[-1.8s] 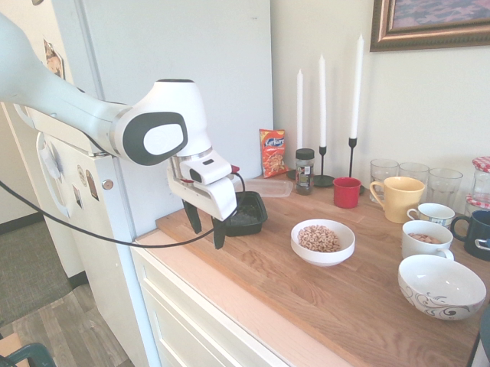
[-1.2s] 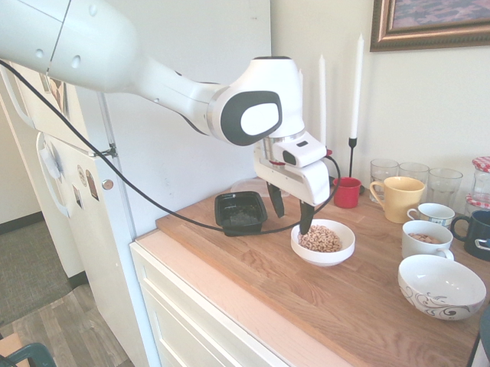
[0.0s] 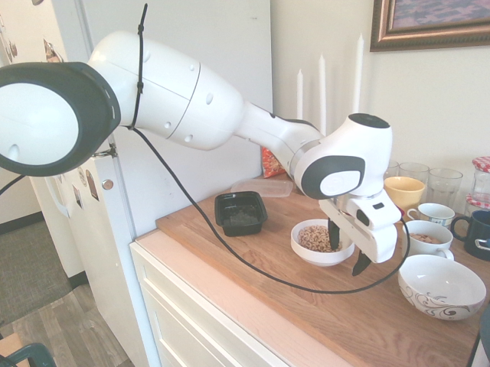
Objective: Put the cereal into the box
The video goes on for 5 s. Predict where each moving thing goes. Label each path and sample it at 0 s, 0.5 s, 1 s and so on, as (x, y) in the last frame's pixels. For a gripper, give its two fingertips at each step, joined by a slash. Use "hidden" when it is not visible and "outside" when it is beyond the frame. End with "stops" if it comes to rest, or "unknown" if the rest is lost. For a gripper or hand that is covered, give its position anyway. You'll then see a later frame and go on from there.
plain white bowl: (322, 242) (321, 242) (320, 241) (318, 240) (316, 238) (314, 234) (318, 232) (323, 220) (318, 198) (299, 177) (263, 180)
cereal: (319, 239) (318, 238) (317, 237) (315, 235) (312, 233) (310, 229) (314, 228) hidden hidden hidden hidden
robot gripper: (335, 250)/(354, 275) (331, 249)/(348, 272) (328, 247)/(342, 268) (328, 248)/(339, 265) (331, 249)/(336, 261) (330, 242)/(335, 253) (334, 237)/(339, 247) (342, 222)/(347, 232) (338, 198)/(344, 206) (319, 177)/(325, 183) (282, 177)/(286, 183)

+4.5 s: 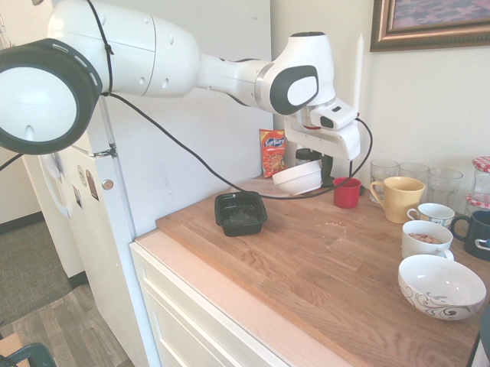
plain white bowl: (299, 177) (263, 180) (250, 190) (251, 189) (252, 188) (253, 187) (255, 185) (256, 184) stops
robot gripper: (319, 177)/(325, 183) (282, 177)/(286, 183) (268, 183)/(273, 189) (267, 180)/(272, 184) (265, 176)/(271, 179) (265, 174)/(271, 174) (264, 171)/(271, 169) (263, 169)/(271, 165) (261, 167)/(268, 161) (259, 165)/(266, 159) (259, 165)/(266, 158)

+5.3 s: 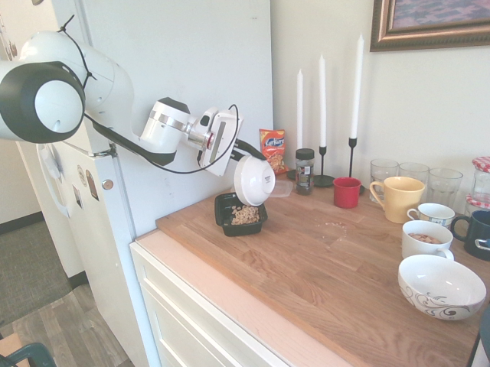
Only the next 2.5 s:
plain white bowl: (254, 180) (269, 173) (304, 179) (313, 203) (317, 219) (321, 235)
robot gripper: (260, 166)/(266, 160) (281, 160)/(287, 160) (322, 175)/(328, 179) (332, 206)/(336, 217) (333, 225)/(338, 237) (335, 244)/(341, 256)

